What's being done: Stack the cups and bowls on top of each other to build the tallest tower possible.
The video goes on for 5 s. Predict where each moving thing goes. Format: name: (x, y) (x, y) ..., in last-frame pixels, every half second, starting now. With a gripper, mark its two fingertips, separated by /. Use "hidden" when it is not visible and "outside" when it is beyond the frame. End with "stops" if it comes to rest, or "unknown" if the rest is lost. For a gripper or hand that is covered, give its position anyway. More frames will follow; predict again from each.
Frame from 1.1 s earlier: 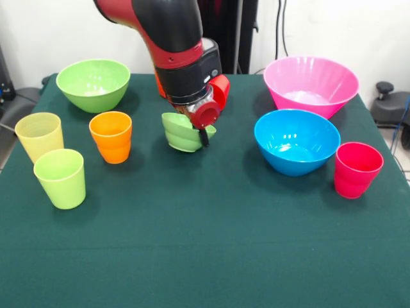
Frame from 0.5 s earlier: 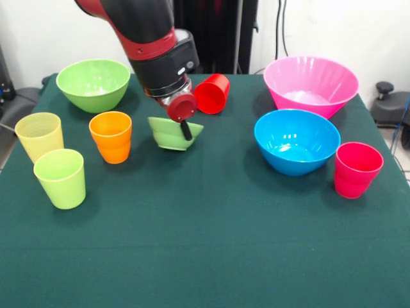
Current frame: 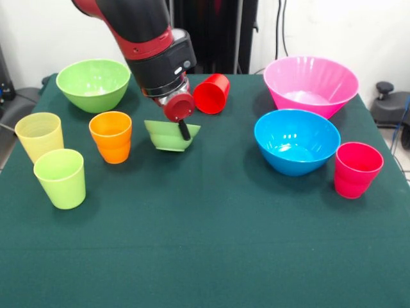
small light green bowl: (172, 135) (174, 137) (178, 139) (185, 139) (192, 139) (197, 138) (207, 130) (213, 123) (214, 120) (217, 116) (198, 124)
gripper: (185, 138)/(185, 138) (188, 140)/(188, 140) (191, 142)/(191, 142) (201, 143)/(201, 143) (206, 145)/(206, 145) (211, 143)/(211, 143) (220, 134)/(220, 134) (229, 124)/(229, 124) (228, 123)/(228, 123) (230, 119)/(230, 119) (214, 128)/(214, 128)

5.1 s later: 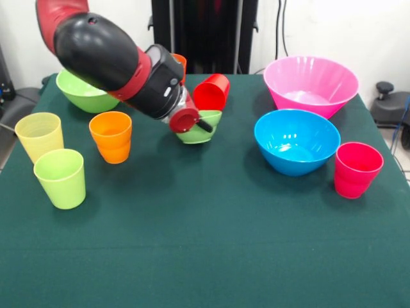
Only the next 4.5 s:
small light green bowl: (195, 126) (179, 129) (170, 131) (164, 131) (162, 131) (162, 133) stops
gripper: (208, 130)/(208, 130) (190, 134)/(190, 134) (184, 134)/(184, 134) (176, 136)/(176, 136) (174, 135)/(174, 135) (177, 142)/(171, 129) (177, 143)/(171, 130) (179, 140)/(173, 126) (185, 119)/(176, 106) (190, 106)/(180, 93)

